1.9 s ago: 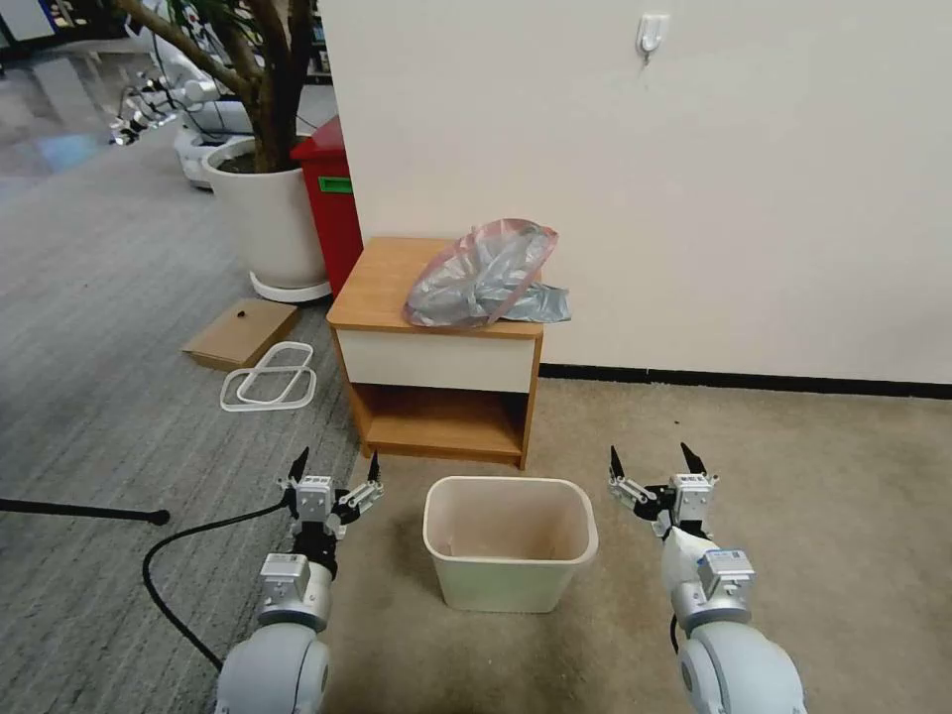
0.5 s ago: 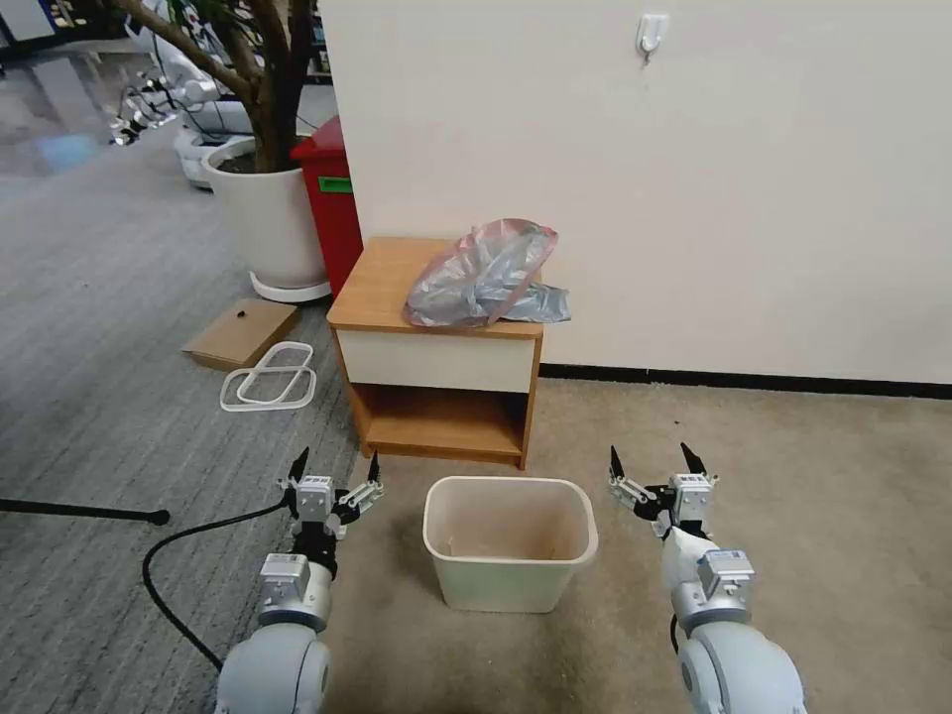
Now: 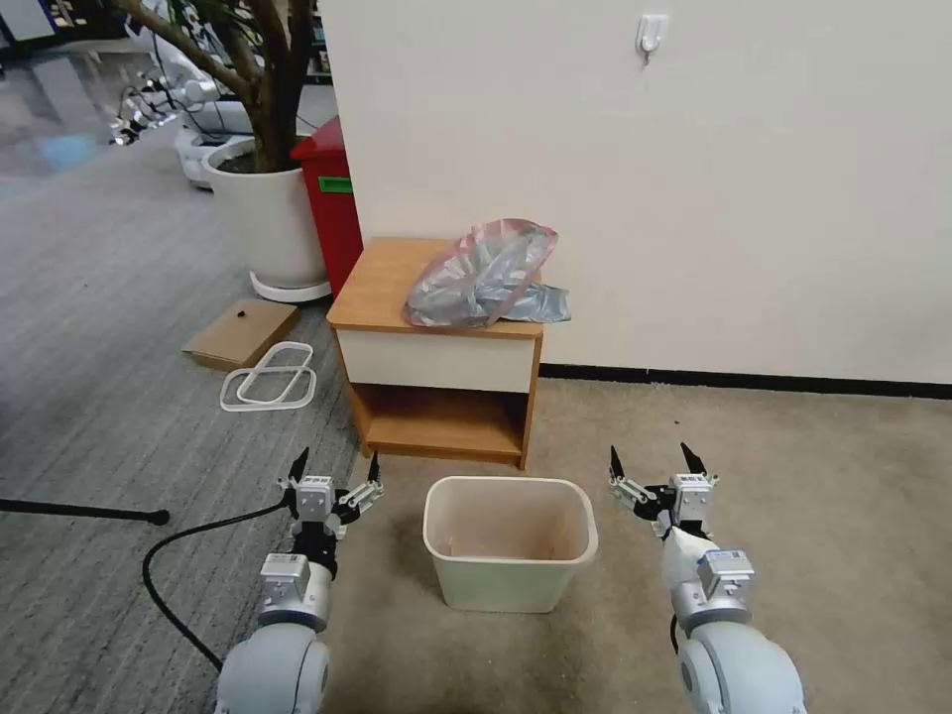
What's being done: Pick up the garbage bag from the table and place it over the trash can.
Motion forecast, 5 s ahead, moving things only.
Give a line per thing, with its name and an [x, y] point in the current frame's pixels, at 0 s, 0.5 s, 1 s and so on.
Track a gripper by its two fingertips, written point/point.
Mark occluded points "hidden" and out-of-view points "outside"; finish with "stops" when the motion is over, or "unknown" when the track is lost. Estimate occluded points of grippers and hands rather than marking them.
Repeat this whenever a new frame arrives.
gray garbage bag: [483, 278] [483, 278] [483, 278] [483, 278] [483, 278] [483, 278] [483, 278] [486, 277] [492, 278] [471, 348] [430, 493]
robot's left gripper: [309, 452]/[376, 454] [309, 452]/[376, 454] [226, 463]/[308, 453] [223, 456]/[305, 449] [216, 459]/[300, 452] [200, 463]/[285, 455] [192, 472]/[277, 461] [191, 476]/[275, 465] [195, 480]/[278, 470] [206, 481]/[287, 471] [206, 480]/[287, 470]
robot's right gripper: [683, 447]/[615, 450] [683, 447]/[615, 450] [738, 433]/[656, 429] [721, 414]/[644, 409] [620, 390]/[583, 355] [572, 344]/[559, 297] [562, 332]/[549, 291] [555, 313]/[550, 296] [555, 309]/[555, 309] [546, 366]/[546, 366] [501, 503]/[501, 503]

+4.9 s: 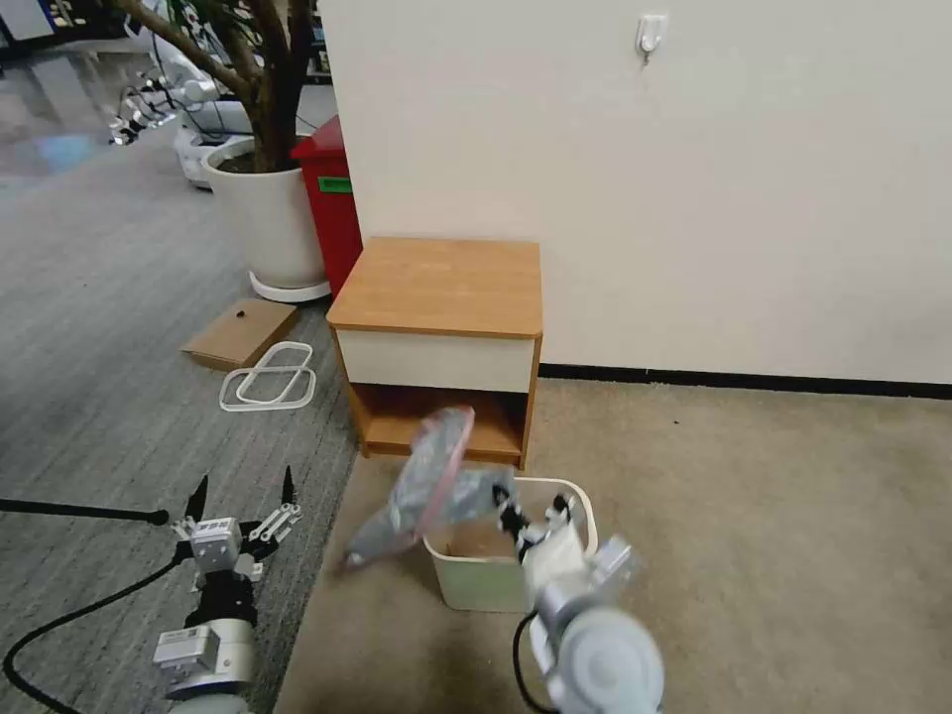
gray garbage bag: [428, 492] [437, 495] [443, 495] [448, 494] [454, 494] [453, 494] [453, 494] [451, 495] [453, 496] [456, 497] [462, 496]
robot's left gripper: [207, 481]/[289, 470] [207, 479]/[289, 469] [210, 476]/[294, 470] [227, 445]/[312, 444] [373, 452]/[427, 446] [395, 496]/[450, 487] [388, 503]/[440, 497] [402, 515]/[444, 514] [409, 516]/[449, 515] [416, 519]/[436, 519] [421, 523]/[440, 522]
robot's right gripper: [497, 490]/[497, 490] [518, 517]/[518, 517] [547, 519]/[520, 512] [624, 508]/[561, 493] [649, 512]/[582, 494] [654, 525]/[587, 505] [650, 528]/[585, 507] [653, 528]/[587, 507] [655, 529]/[590, 508] stops

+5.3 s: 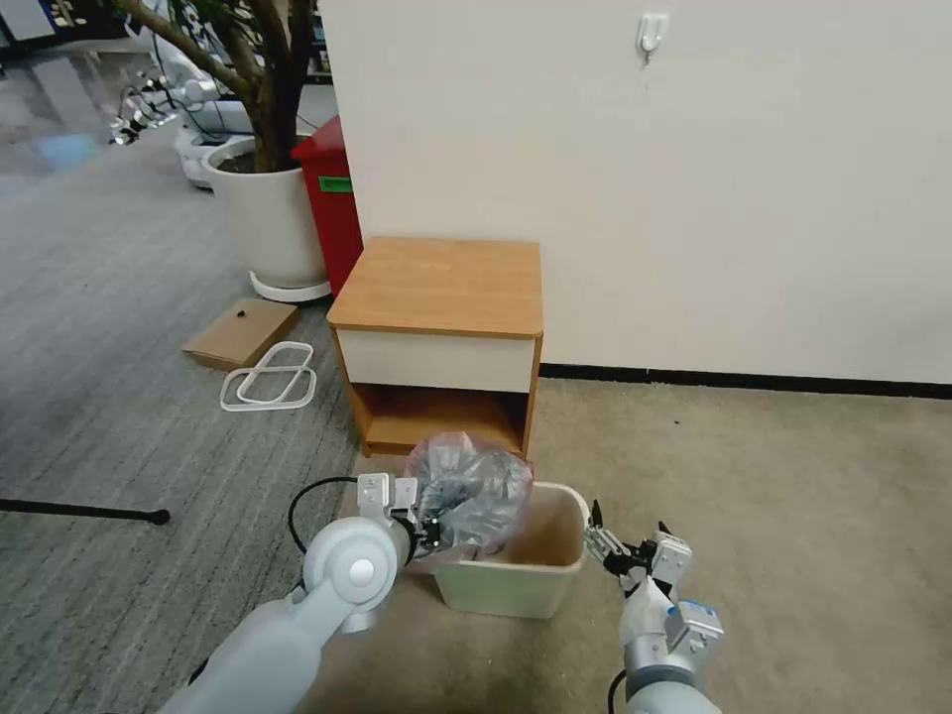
gray garbage bag: [466, 495] [461, 483] [463, 480] [461, 479] [459, 481] [458, 486] [467, 486] [477, 486] stops
pale green trash can: [504, 546] [497, 537] [495, 533] [493, 529] [490, 530] [488, 532] [486, 526] [484, 518] [482, 510] stops
robot's left gripper: [430, 524]/[432, 524] [422, 505]/[423, 505] [423, 496]/[423, 496] [422, 496]/[423, 496] [417, 497]/[417, 497] [415, 499]/[415, 499] [412, 504]/[412, 504] [411, 495]/[412, 495] [406, 472]/[407, 472] stops
robot's right gripper: [661, 526]/[597, 504] [637, 486]/[575, 467] [545, 506]/[493, 493] [537, 494]/[489, 479] [510, 487]/[489, 479] [499, 485]/[499, 485] [535, 456]/[535, 456] [580, 465]/[579, 464] [588, 496]/[588, 496] [583, 520]/[580, 519] [586, 532]/[563, 525]

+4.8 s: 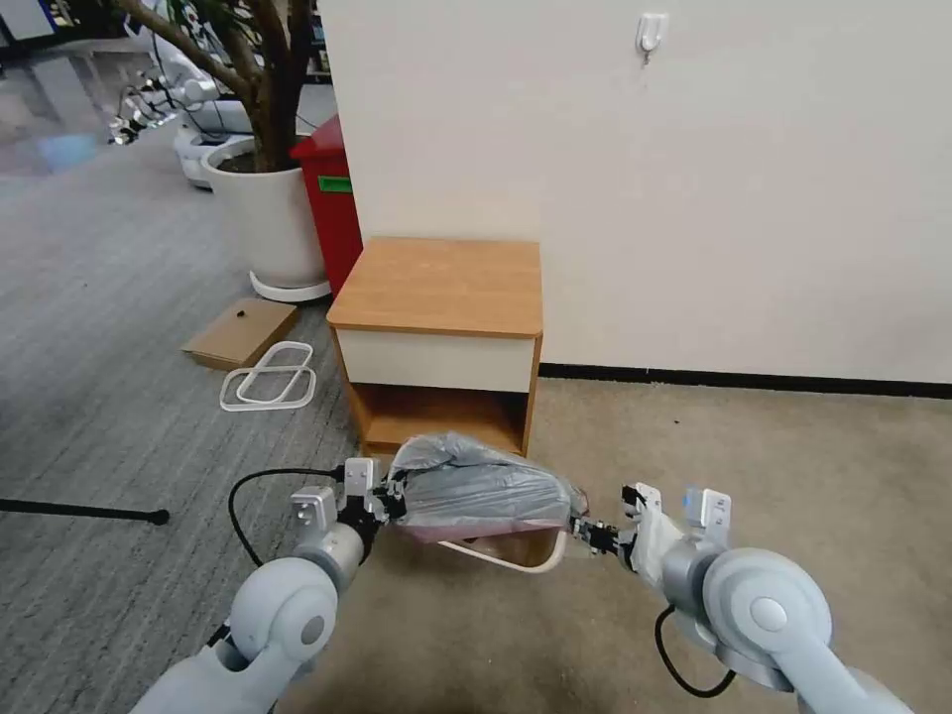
gray garbage bag: [485, 488] [482, 492] [484, 485] [486, 477] [486, 480] [482, 467] [488, 465] [494, 463] stops
pale green trash can: [480, 509] [480, 510] [482, 501] [483, 491] [485, 497] [482, 479] [486, 477] [491, 475] stops
robot's left gripper: [406, 469]/[406, 469] [408, 471]/[408, 471] [408, 469]/[408, 469] [408, 468]/[409, 468] [411, 472]/[411, 472] [408, 460]/[408, 460] [412, 456]/[412, 456] [418, 456]/[418, 456] stops
robot's right gripper: [585, 526]/[567, 520] [599, 536]/[564, 528] [635, 515]/[576, 507] [646, 505]/[589, 489] [644, 499]/[590, 480] [619, 489]/[574, 454] [541, 510]/[503, 471] [544, 505]/[505, 468] [534, 498]/[493, 463] [528, 487]/[503, 466] [518, 477]/[515, 476]

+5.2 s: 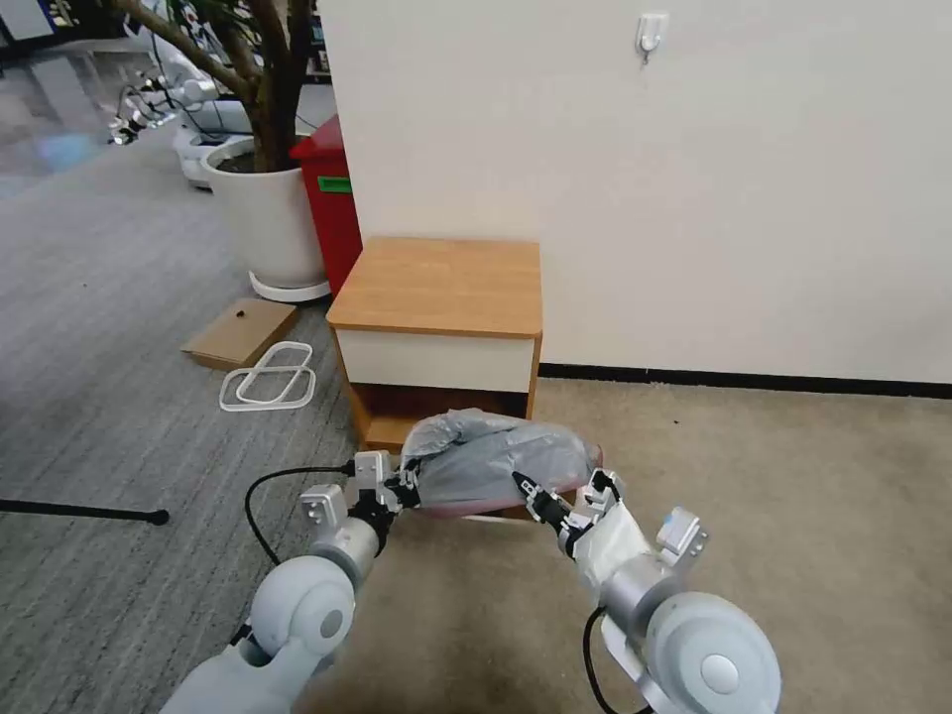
gray garbage bag: [494, 461] [486, 450] [477, 450] [476, 452] [464, 451] [445, 445] [442, 449] [439, 453] stops
pale green trash can: [492, 469] [482, 451] [472, 448] [471, 450] [460, 449] [442, 445] [439, 448] [437, 452] stops
robot's left gripper: [419, 457]/[419, 457] [409, 445]/[409, 445] [394, 440]/[395, 440] [393, 442]/[393, 442] [387, 443]/[387, 443] [370, 441]/[370, 441] [363, 436]/[363, 436] [362, 433]/[362, 433] stops
robot's right gripper: [518, 476]/[518, 476] [527, 489]/[527, 489] [533, 494]/[533, 494] [551, 498]/[550, 498] [574, 506]/[550, 493] [622, 487]/[568, 474] [574, 467]/[548, 461] [554, 472]/[534, 470] [543, 469]/[531, 469] [537, 474]/[526, 475] [529, 479]/[529, 479]

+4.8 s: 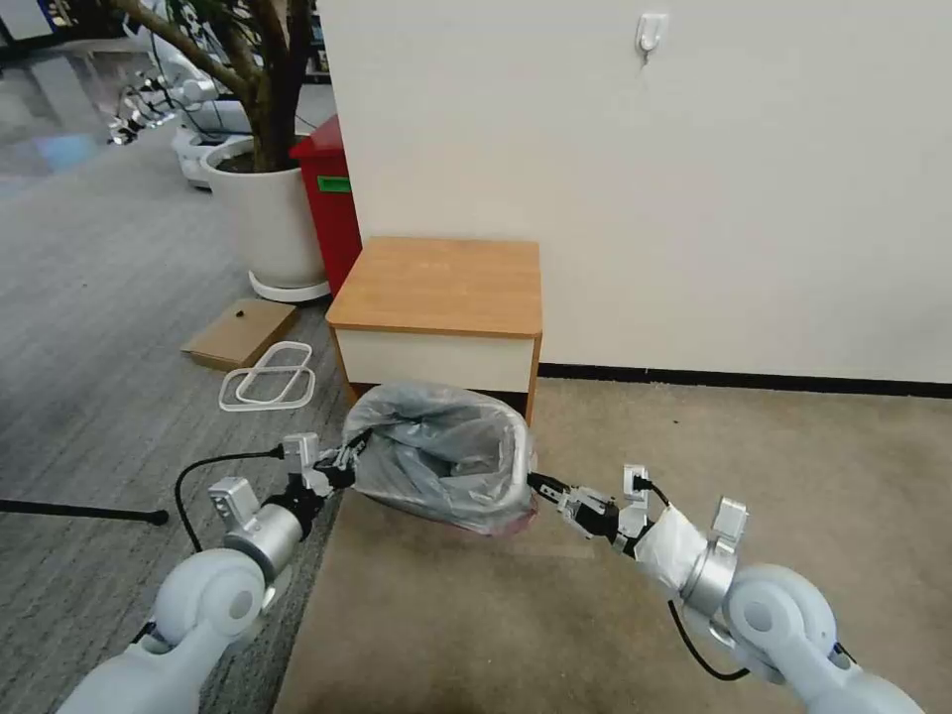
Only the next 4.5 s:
gray garbage bag: [442, 458] [444, 458] [448, 459] [456, 468] [464, 477] [447, 469] [447, 479] [457, 494] [472, 504] [484, 508]
pale green trash can: [439, 457] [441, 457] [445, 459] [454, 470] [459, 481] [443, 474] [445, 483] [457, 497] [473, 508] [485, 513]
robot's left gripper: [369, 431]/[369, 431] [371, 432]/[371, 432] [374, 434]/[374, 434] [385, 451]/[386, 451] [389, 461]/[389, 461] [369, 455]/[369, 455] [366, 461]/[366, 461] [385, 462]/[385, 462] [404, 472]/[404, 472] [415, 475]/[415, 475]
robot's right gripper: [531, 476]/[526, 477] [530, 481]/[530, 481] [539, 474]/[539, 474] [548, 475]/[548, 475] [565, 482]/[565, 482] [629, 436]/[614, 443] [533, 447]/[523, 463] [518, 494]/[518, 495] [500, 511]/[499, 511] [483, 516]/[483, 516]

